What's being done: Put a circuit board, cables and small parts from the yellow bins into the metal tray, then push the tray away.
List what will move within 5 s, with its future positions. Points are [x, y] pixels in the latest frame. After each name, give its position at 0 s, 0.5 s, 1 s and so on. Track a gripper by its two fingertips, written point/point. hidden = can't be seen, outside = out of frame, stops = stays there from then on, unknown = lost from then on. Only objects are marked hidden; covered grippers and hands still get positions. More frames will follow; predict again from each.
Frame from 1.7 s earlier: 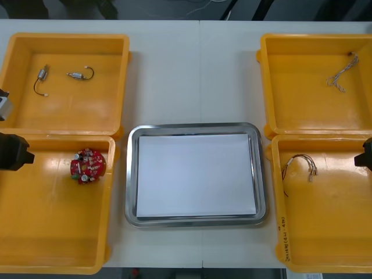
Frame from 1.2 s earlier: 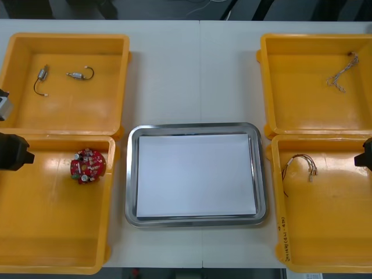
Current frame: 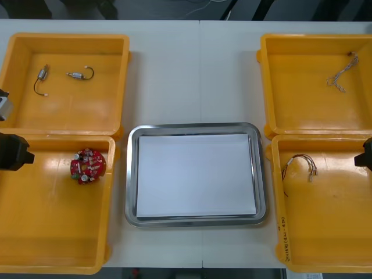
robot's left gripper: [31, 160]/[8, 160] [31, 160]/[8, 160] [31, 160]/[8, 160] [31, 160]/[8, 160] [31, 160]/[8, 160] [31, 160]/[8, 160] [33, 163]/[11, 163] [37, 164]/[20, 155] [45, 160]/[29, 149] [52, 163]/[39, 149] [64, 173]/[56, 156]
robot's right gripper: [355, 162]/outside [355, 162]/outside [355, 162]/outside [355, 162]/outside [355, 162]/outside [355, 162]/outside [360, 145]/outside [352, 147]/outside [331, 153]/[353, 155] [317, 164]/[336, 166] [307, 167]/[325, 170]

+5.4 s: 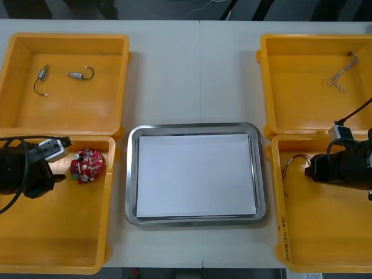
round red circuit board: [88, 166] [88, 166] [88, 166] [87, 166] [86, 164] [88, 165] [89, 168] [82, 169] [71, 170] [80, 169] [96, 164]
red and black wire harness: [299, 169] [299, 169] [299, 169] [299, 168] [300, 168] [304, 169] [315, 177] [325, 186] [331, 195] [332, 199] [331, 203]
robot's left gripper: [64, 177]/[56, 160] [72, 187]/[65, 170] [76, 185]/[69, 168] [79, 183]/[72, 167] [78, 177]/[77, 175] [80, 178]/[79, 176] [86, 180]/[85, 178] [68, 185]/[68, 183] [61, 183]/[60, 181] [59, 190]/[58, 187] [82, 178]/[81, 176]
robot's right gripper: [306, 173]/[323, 176] [301, 177]/[318, 180] [301, 176]/[318, 179] [309, 179]/[310, 179] [311, 179]/[312, 179] [325, 178]/[326, 178] [341, 190]/[343, 190] [357, 202]/[358, 202] [363, 214]/[365, 215] [367, 219]/[370, 220] [361, 215]/outside

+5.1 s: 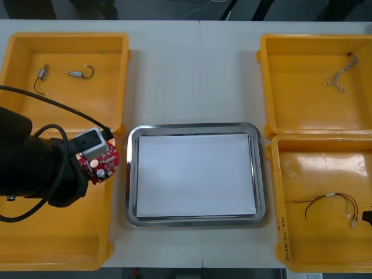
round red circuit board: [98, 163] [133, 167] [153, 177] [162, 184] [164, 188] [165, 192] stops
red and black wire harness: [331, 203] [331, 203] [331, 203] [331, 203] [331, 203] [331, 203] [331, 203] [331, 203] [331, 203] [332, 202] [341, 201]
robot's left gripper: [87, 178]/[86, 176] [124, 181]/[123, 179] [146, 192]/[144, 190] [155, 199]/[154, 197] [157, 203]/[156, 201] [160, 207]/[159, 206] [158, 207]/[157, 205] [165, 211]/[153, 194] [161, 204]/[149, 188] [136, 171]/[119, 159] [90, 140]/[69, 133]
robot's right gripper: [364, 217]/outside [362, 188]/outside [359, 177]/outside [343, 178]/[358, 196] [334, 179]/[347, 196] [325, 182]/[337, 199] [320, 181]/[331, 198] [324, 183]/[335, 200] [321, 185]/[332, 202] [326, 192]/[327, 193] [328, 194]/[329, 194]

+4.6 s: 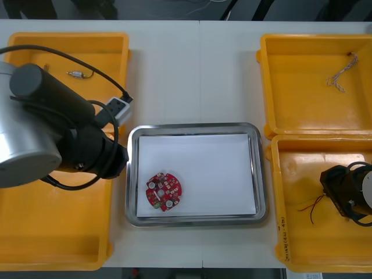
red and black wire harness: [332, 202] [344, 200] [356, 199] [358, 180] [349, 164] [309, 163] [273, 159] [254, 168] [240, 175] [233, 182] [226, 188]
robot's left gripper: [122, 163]/[104, 152] [80, 130]/[58, 125] [48, 114]/[26, 115] [32, 104]/[10, 107] [31, 104]/[8, 104] [42, 97]/[22, 99] [48, 92]/[30, 94] [52, 94]/[34, 95] [55, 95]/[38, 96] [55, 94]/[37, 95] [48, 94]/[44, 95]
robot's right gripper: [326, 192]/[327, 193] [333, 192]/[333, 193] [359, 188]/[359, 188] outside [341, 150]/[341, 150] [293, 154]/[293, 153] [259, 156]/[260, 156] [238, 161]/[238, 160] [228, 169]/[228, 168] [223, 183]/[223, 183] [217, 184]/[217, 183]

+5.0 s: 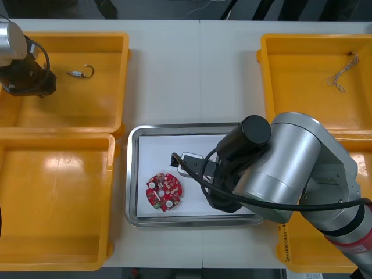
small silver motor with wire: [41, 81] [41, 83] [45, 84] [53, 85] [65, 90] [71, 99] stops
robot's left gripper: [48, 94]/[44, 95] [47, 96]/[46, 96] [50, 94]/[50, 94] [59, 99]/[58, 99] [73, 103]/[72, 103] [78, 112]/[69, 111] [83, 111]/[66, 109] [78, 109]/[61, 107] [74, 99]/[56, 100] [83, 96]/[66, 96] [83, 99]/[71, 100]
robot's right gripper: [217, 184]/[217, 183] [213, 194]/[213, 194] [213, 197]/[217, 185] [223, 202]/[229, 183] [228, 171]/[237, 152] [254, 132]/[268, 115] [282, 91]/[300, 79] [307, 76]/[327, 69] [328, 79]/[349, 77] [328, 85]/[348, 85] [328, 75]/[348, 77]

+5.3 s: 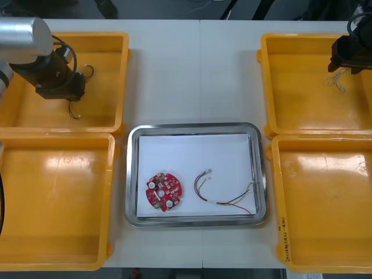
small silver motor with wire: [73, 98] [69, 96] [67, 92] [88, 104] [128, 125] [148, 145] [152, 154] stops
robot's left gripper: [79, 100]/[74, 100] [78, 101]/[73, 101] [68, 87]/[62, 86] [86, 91]/[80, 92] [136, 120]/[130, 120] [156, 143]/[150, 143] [158, 151]/[153, 150] [164, 153]/[147, 152] [164, 153]/[145, 152] [152, 131]/[132, 132] [128, 93]/[107, 97]
robot's right gripper: [329, 72]/[349, 74] [336, 65]/[356, 67] [337, 63]/[357, 66] [339, 66]/[358, 70] [334, 74]/[352, 78] [331, 71]/[349, 76] [330, 83]/[346, 88] [327, 89]/[343, 95] [334, 92]/[334, 92] [335, 85]/[336, 85] [339, 84]/[339, 84]

